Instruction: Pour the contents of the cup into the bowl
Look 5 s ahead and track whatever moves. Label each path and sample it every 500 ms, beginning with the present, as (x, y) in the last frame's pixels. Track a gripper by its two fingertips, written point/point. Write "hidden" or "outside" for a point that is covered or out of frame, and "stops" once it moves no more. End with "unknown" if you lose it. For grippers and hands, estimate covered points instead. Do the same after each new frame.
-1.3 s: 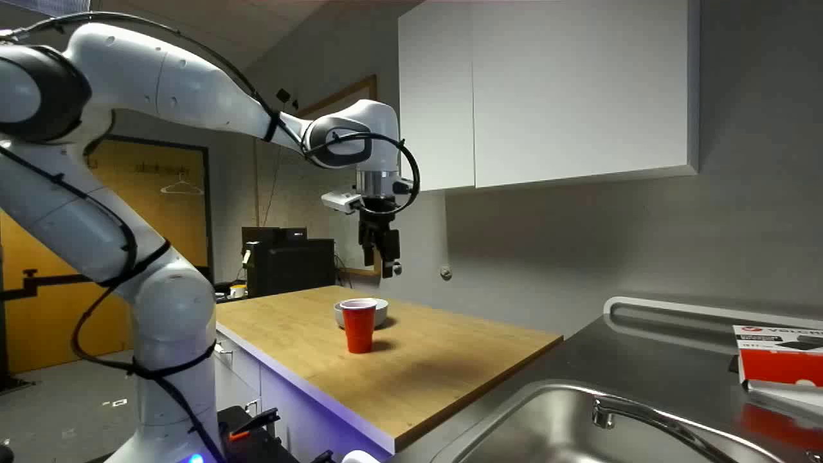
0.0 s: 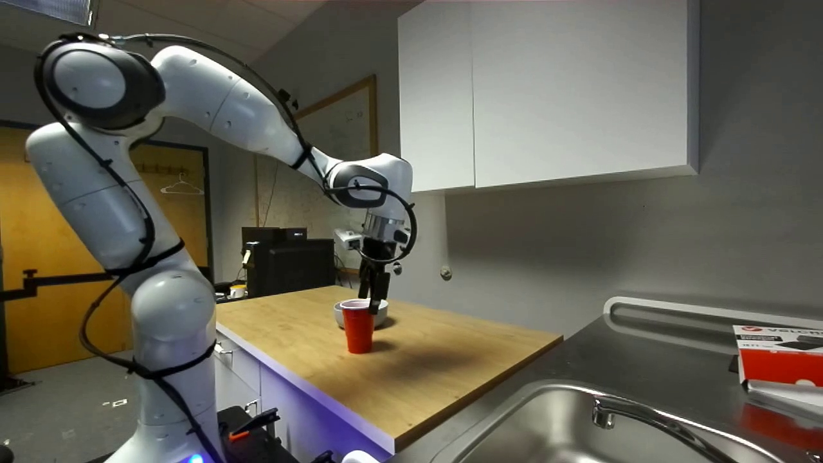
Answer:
red plastic cup: (359, 325) (359, 325) (359, 325) (362, 325) (358, 307) (363, 296) (368, 285) (373, 274) (377, 264) (378, 252) (377, 244)
gripper: (374, 313)/(363, 299) (364, 331)/(360, 315) (361, 329)/(360, 321) (362, 320)/(362, 319) (357, 301)/(357, 301) (358, 281)/(358, 281) (363, 274)/(363, 274) (365, 267)/(365, 267) (367, 257)/(367, 257) (367, 248)/(368, 248) (366, 242)/(366, 242)

